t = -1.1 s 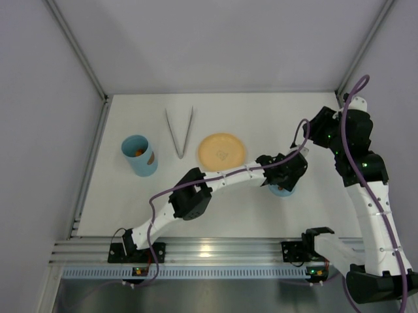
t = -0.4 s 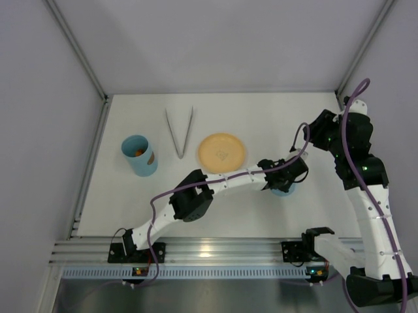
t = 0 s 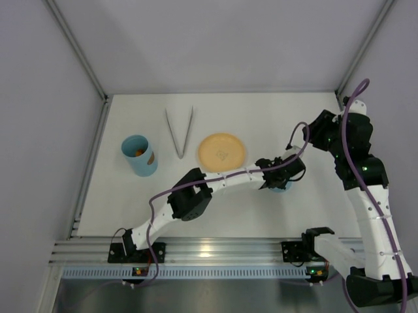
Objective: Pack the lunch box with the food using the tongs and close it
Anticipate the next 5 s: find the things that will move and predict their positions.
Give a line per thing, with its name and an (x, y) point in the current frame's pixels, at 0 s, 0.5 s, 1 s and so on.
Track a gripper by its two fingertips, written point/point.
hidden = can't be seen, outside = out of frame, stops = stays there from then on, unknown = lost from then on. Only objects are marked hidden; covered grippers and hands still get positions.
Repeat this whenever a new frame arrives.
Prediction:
blue lid with brown strap: (280, 180) (262, 166) (241, 133) (160, 125) (143, 145) (137, 148) (135, 145) (136, 145) (138, 143) stops
robot's left gripper: (276, 178)/(280, 181) (258, 164)/(262, 165) (236, 131)/(240, 132) (151, 122)/(156, 121) (140, 145)/(145, 144) (133, 149)/(138, 147) (131, 145)/(136, 144) (133, 147)/(138, 145) (134, 145)/(139, 143) (130, 144)/(142, 140) (131, 138)/(144, 135)
robot's right gripper: (305, 128)/(315, 132) (303, 129)/(312, 133) (298, 130)/(307, 133) (269, 133)/(276, 135) (256, 132)/(263, 133) (253, 133)/(261, 134) stops

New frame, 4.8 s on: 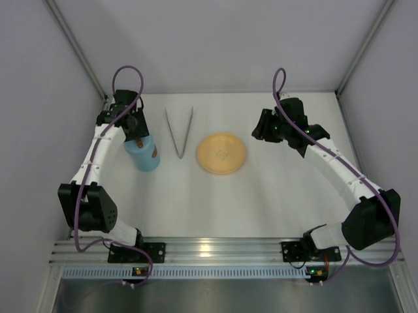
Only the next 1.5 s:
robot's left gripper: (131, 139)/(143, 136) (132, 137)/(145, 134) (130, 137)/(145, 133) (130, 120)/(148, 115)

